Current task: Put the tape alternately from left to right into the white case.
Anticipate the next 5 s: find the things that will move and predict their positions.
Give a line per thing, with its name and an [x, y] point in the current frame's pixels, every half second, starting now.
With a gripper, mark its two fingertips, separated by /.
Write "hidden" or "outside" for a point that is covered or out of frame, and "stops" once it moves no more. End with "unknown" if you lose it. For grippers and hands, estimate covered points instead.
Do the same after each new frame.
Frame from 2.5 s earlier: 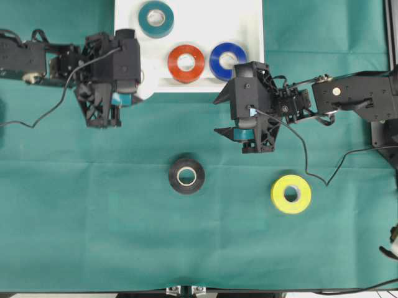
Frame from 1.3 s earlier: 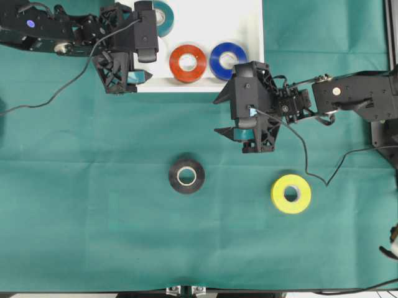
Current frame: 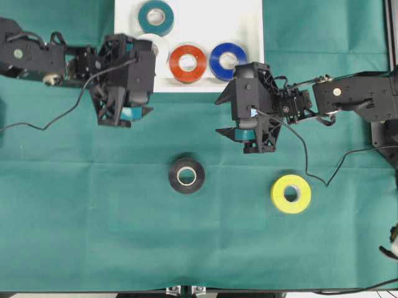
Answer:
robot's left gripper: [155, 74]/[152, 106] [150, 105]/[146, 137] [148, 116]/[144, 147] [148, 116]/[144, 147] [149, 116]/[145, 147] [149, 116]/[145, 147] [149, 115]/[145, 147] [149, 114]/[145, 145] stops
robot's right gripper: [218, 133]/[219, 101] [217, 134]/[218, 101] [216, 134]/[218, 101] [217, 134]/[218, 101] [220, 146]/[219, 114] [245, 164]/[243, 132] [271, 178]/[270, 146] [286, 195]/[283, 164] [292, 193]/[291, 162] [291, 193]/[291, 163] [288, 191]/[287, 168]

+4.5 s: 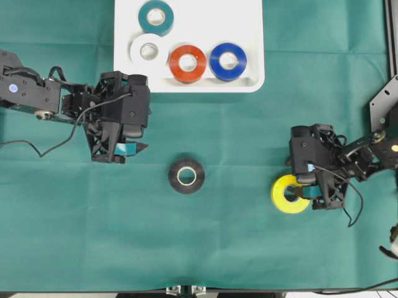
yellow tape roll: [291, 194] [290, 193] [289, 193] [289, 192] [280, 182] [260, 138] [243, 85] [232, 43] [232, 24] stops
robot's right gripper: [291, 193]/[291, 163] [288, 191]/[287, 168] [286, 186]/[286, 175] [288, 184]/[288, 173] [286, 183]/[285, 171] [261, 136]/[262, 124] [245, 76]/[249, 65] [234, 32]/[240, 21] [235, 15]/[241, 6] stops

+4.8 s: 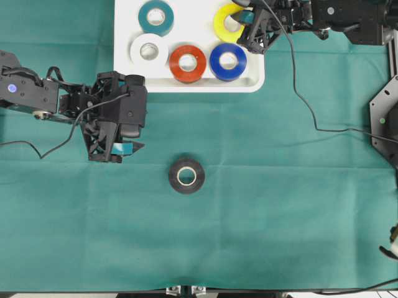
robot's left gripper: [147, 113]/[143, 144] [146, 113]/[143, 144] [147, 114]/[143, 145] [147, 114]/[143, 145] [147, 114]/[144, 145] [152, 124]/[151, 156] [173, 147]/[175, 178] [177, 152]/[185, 181] [181, 155]/[190, 183] [182, 156]/[190, 183] [177, 155]/[186, 183]
robot's right gripper: [234, 15]/[240, 6] [230, 23]/outside [231, 40]/[245, 11] [239, 81]/[247, 49] [247, 117]/[249, 83] [251, 119]/[252, 85] [254, 123]/[254, 90] [256, 127]/[256, 94] stops

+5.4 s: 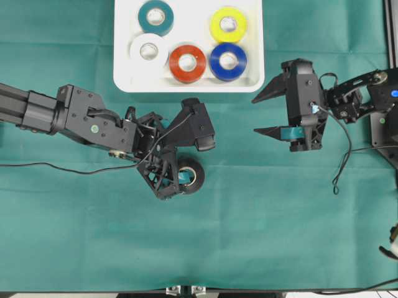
black tape roll: [187, 176] [185, 175] [184, 173] [183, 173] [180, 173] [182, 162] [192, 112] [194, 64] [194, 46] [192, 35] [191, 27]
robot's left gripper: [175, 151]/[183, 178] [175, 148]/[184, 176] [181, 160]/[182, 162] [181, 159]/[181, 162] [177, 159]/[178, 162] [179, 154]/[180, 156] [189, 104]/[190, 106] [194, 52]/[194, 54] [196, 23]/[196, 26] [193, 14]/[193, 17] [192, 13]/[193, 19]

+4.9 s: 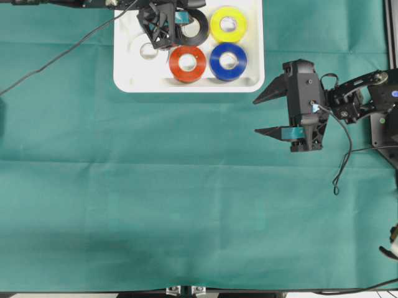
robot's left gripper: [193, 14]/[193, 17] [188, 15]/[190, 33] [184, 30]/[184, 49] [178, 68]/[176, 88] [174, 104]/[172, 123] [170, 106]/[168, 125] [159, 104]/[157, 123] [149, 102]/[147, 121] [142, 99]/[140, 118] [133, 98]/[131, 118] [125, 97]/[123, 117]
robot's right gripper: [259, 133]/[258, 100] [259, 133]/[258, 100] [259, 133]/[258, 100] [258, 133]/[258, 100] [258, 133]/[258, 100] [258, 133]/[258, 100] [263, 126]/[264, 92] [278, 122]/[279, 87] [292, 120]/[292, 84] [304, 114]/[306, 79] [315, 114]/[317, 79]

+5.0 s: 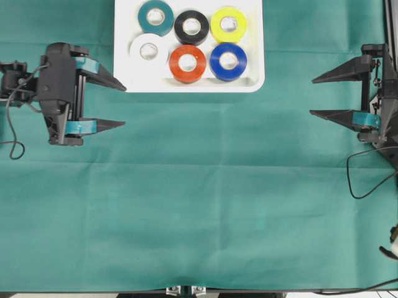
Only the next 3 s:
robot's left gripper: [124, 97]/[123, 117] [111, 93]/[110, 113] [99, 91]/[98, 111] [80, 88]/[80, 109] [62, 86]/[61, 108] [51, 86]/[50, 107] [50, 86]/[49, 107]

